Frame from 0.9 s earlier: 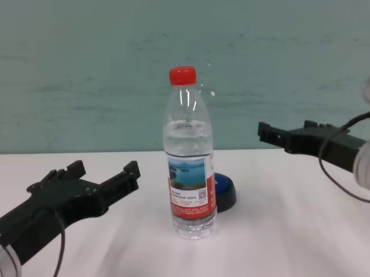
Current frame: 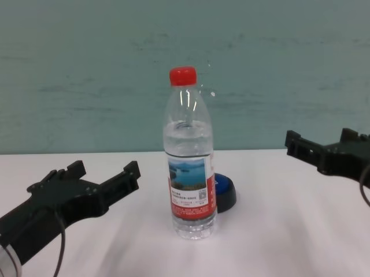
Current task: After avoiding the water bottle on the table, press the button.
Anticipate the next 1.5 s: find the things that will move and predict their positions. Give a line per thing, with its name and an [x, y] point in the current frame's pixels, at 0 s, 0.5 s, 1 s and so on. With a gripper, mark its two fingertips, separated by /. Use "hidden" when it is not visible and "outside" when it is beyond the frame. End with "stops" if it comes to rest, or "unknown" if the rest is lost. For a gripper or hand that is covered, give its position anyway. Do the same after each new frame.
robot's right gripper: [274, 132]/[324, 130] [278, 151]/[330, 149] [276, 162]/[330, 159] [276, 163]/[329, 159]

